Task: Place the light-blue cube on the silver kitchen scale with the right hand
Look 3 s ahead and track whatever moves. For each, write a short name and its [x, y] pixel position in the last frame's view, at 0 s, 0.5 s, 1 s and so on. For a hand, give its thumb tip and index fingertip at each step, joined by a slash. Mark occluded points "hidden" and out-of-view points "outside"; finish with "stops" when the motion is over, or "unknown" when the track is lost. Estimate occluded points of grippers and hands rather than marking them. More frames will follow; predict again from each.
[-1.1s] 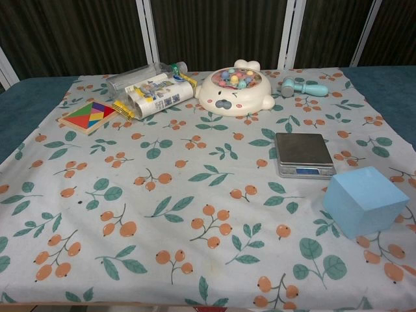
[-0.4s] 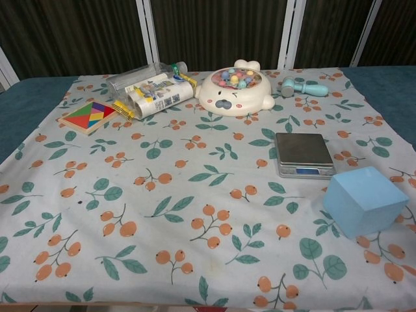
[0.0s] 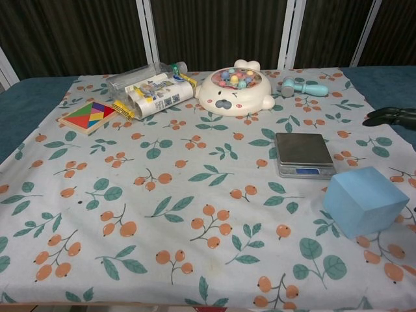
light-blue cube: [365, 201] [365, 201] [370, 183] [346, 131] [320, 125] [310, 131] [306, 133]
right robot hand: [415, 192]/[363, 123] [368, 224]/[320, 156] [361, 201]/[341, 159] [333, 143]/[322, 107] [307, 134]/[301, 102] [309, 139]/[297, 92] [370, 133]/[352, 61]

